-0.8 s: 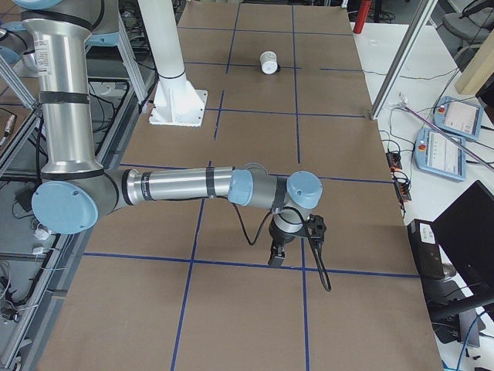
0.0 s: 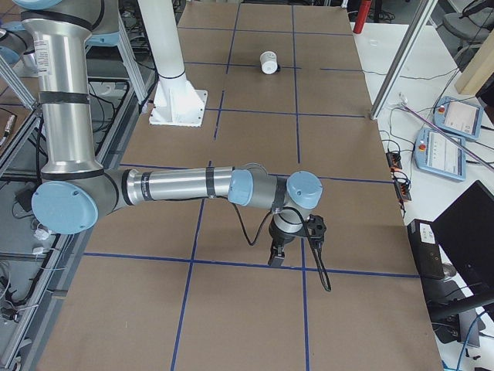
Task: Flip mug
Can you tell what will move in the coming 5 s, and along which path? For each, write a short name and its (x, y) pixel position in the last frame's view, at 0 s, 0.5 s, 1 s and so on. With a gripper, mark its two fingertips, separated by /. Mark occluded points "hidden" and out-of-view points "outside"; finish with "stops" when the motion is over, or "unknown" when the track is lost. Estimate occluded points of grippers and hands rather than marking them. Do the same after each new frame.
white mug: (269, 63) (269, 63) (269, 63) (269, 63) (268, 63) (268, 63) (268, 63) (268, 63) (270, 63) (271, 66) (274, 76)
left gripper: outside outside outside (273, 30)/(272, 28) (272, 34)/(271, 32) (270, 43)/(269, 41) (268, 51)/(266, 49) (268, 55)/(267, 53) (270, 57)/(269, 54) (273, 62)/(272, 59) (277, 74)/(276, 71)

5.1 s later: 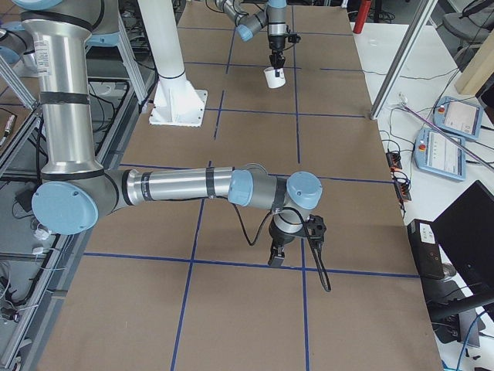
white mug: (275, 77) (270, 96) (266, 101) (262, 105) stops
left gripper: (278, 77)/(277, 73) (273, 99)/(273, 96) (272, 101)/(269, 96) (271, 100)/(265, 93) (280, 64)/(276, 59) (288, 28)/(287, 25) outside outside outside outside outside

